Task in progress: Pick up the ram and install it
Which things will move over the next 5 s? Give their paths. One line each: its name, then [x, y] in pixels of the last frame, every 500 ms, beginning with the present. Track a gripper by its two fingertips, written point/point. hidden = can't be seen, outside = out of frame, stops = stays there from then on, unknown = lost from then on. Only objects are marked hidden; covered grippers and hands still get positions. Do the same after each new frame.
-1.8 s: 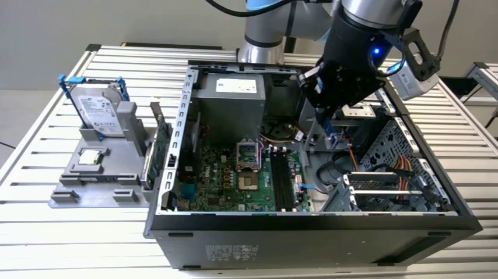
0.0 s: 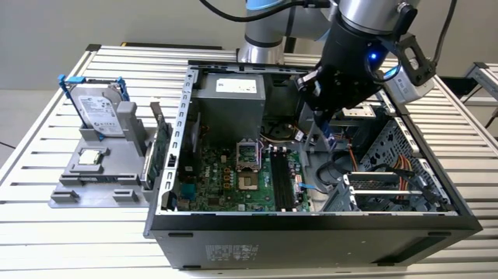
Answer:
blue RAM stick: [326, 133] [325, 133] [325, 134] [324, 135] [323, 137] [322, 138] [322, 139] [321, 141] [319, 142] stops
gripper: [321, 123]/[321, 123] [320, 124]/[320, 124] [319, 125]/[319, 125] [318, 127]/[318, 127] [317, 128]/[317, 128] [317, 129]/[317, 129] [316, 131]/[316, 131] [315, 132]/[315, 132] [315, 133]/[315, 133] stops

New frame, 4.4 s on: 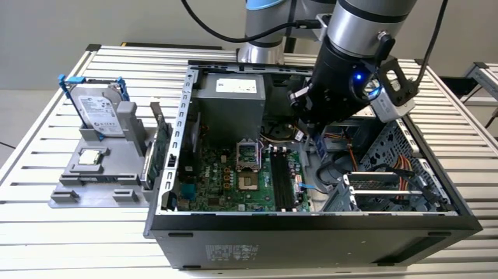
blue RAM stick: [318, 143] [317, 144] [316, 144] [316, 145] [316, 146] [315, 146] [315, 147] [314, 149] [313, 151] stops
gripper: [314, 134]/[314, 134] [313, 135]/[313, 135] [312, 135]/[312, 135] [312, 136]/[312, 136] [312, 136]/[312, 136] [312, 136]/[312, 136] [312, 137]/[312, 137] [311, 139]/[311, 139] [310, 140]/[310, 140] stops

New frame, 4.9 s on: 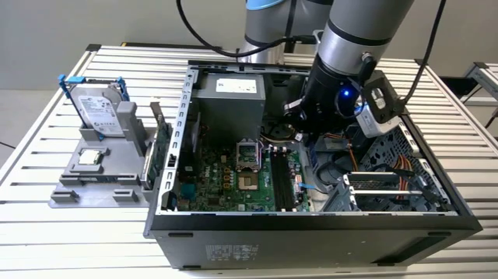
blue RAM stick: [311, 153] [310, 155] [309, 157] [308, 159] [307, 162] [305, 165] [303, 167] [301, 170] stops
gripper: [309, 143]/[309, 143] [308, 146]/[308, 146] [307, 149]/[307, 149] [306, 151]/[306, 151] [305, 154]/[305, 154] [304, 157]/[304, 157] [302, 160]/[302, 160] [301, 162]/[301, 162] stops

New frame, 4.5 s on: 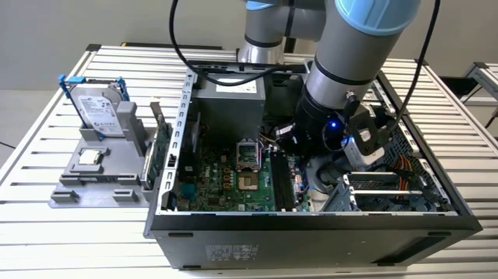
blue RAM stick: [300, 171] [299, 173] [298, 174] [297, 176] [297, 177] [296, 178] [296, 180] stops
gripper: [301, 164]/[301, 164] [300, 166]/[300, 166] [298, 167]/[298, 167] [297, 170]/[297, 170] [297, 172]/[297, 172] [296, 174]/[296, 174] [296, 175]/[296, 175] stops

